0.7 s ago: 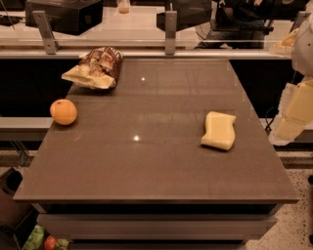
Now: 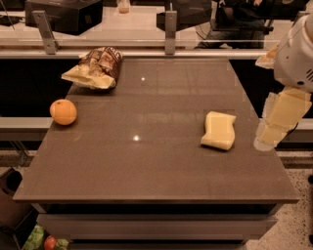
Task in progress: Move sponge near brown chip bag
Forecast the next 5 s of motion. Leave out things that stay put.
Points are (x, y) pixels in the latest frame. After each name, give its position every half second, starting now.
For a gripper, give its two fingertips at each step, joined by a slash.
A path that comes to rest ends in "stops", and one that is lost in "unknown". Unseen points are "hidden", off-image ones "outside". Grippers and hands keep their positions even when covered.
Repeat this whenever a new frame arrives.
yellow sponge: (219, 130) (219, 130) (219, 130) (219, 130) (219, 130) (217, 130) (218, 128) (218, 127) (218, 128) (219, 125) (221, 119)
robot gripper: (262, 147)/(257, 63) (244, 151)/(243, 75) (226, 154)/(230, 86) (211, 157)/(218, 96) (201, 159)/(210, 103) (202, 162)/(213, 107) (204, 162)/(215, 109) (205, 160)/(216, 111) (204, 155)/(213, 115) (205, 140)/(211, 120) (208, 129)/(212, 119)

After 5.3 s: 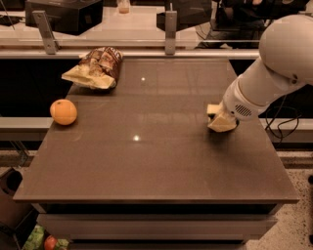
yellow sponge: (223, 116) (218, 97) (214, 79) (204, 65) (184, 59) (163, 53) (145, 57) (138, 62) (134, 67) (134, 70) (134, 70)
robot gripper: (209, 126)/(213, 116) (205, 107)/(209, 97) (201, 89)/(205, 79) (191, 74)/(195, 64) (171, 68)/(175, 58) (151, 61)/(155, 52) (133, 65)/(137, 56) (126, 69)/(130, 61) (123, 72)/(127, 64) (124, 75)/(128, 67) (123, 75)/(127, 67)

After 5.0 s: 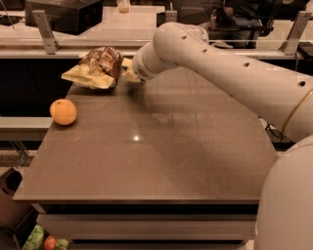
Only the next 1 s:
yellow sponge: (134, 70) (133, 80) (132, 89)
robot gripper: (123, 75)/(127, 67) (119, 86)/(126, 61) (115, 98)/(125, 56)

